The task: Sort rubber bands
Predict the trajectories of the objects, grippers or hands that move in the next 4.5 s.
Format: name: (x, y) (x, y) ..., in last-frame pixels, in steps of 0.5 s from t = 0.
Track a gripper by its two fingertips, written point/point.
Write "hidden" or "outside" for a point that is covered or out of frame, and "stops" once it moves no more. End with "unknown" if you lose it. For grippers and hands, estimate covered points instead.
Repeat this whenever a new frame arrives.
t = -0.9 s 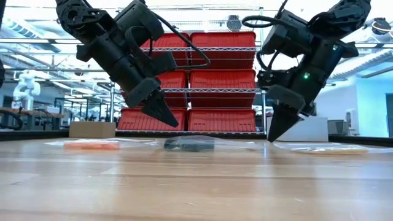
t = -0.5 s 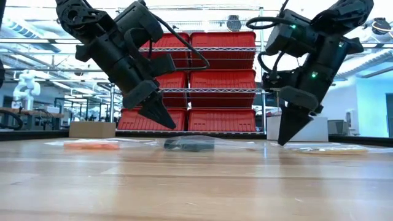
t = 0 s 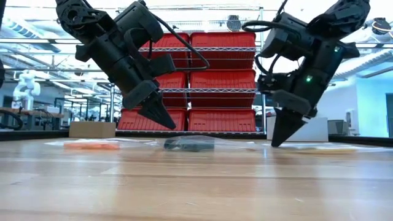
robot's left gripper: (174, 128)/(174, 128) (173, 128)/(173, 128) (165, 86)/(165, 86) (127, 66)/(127, 66) (105, 64)/(105, 64) (100, 69)/(100, 69) (103, 65)/(103, 65) (101, 69)/(101, 69) stops
robot's right gripper: (275, 149)/(275, 149) (270, 146)/(270, 146) (270, 128)/(270, 128) (285, 107)/(285, 107) (296, 79)/(296, 79) (302, 65)/(302, 65) (297, 74)/(297, 74) stops

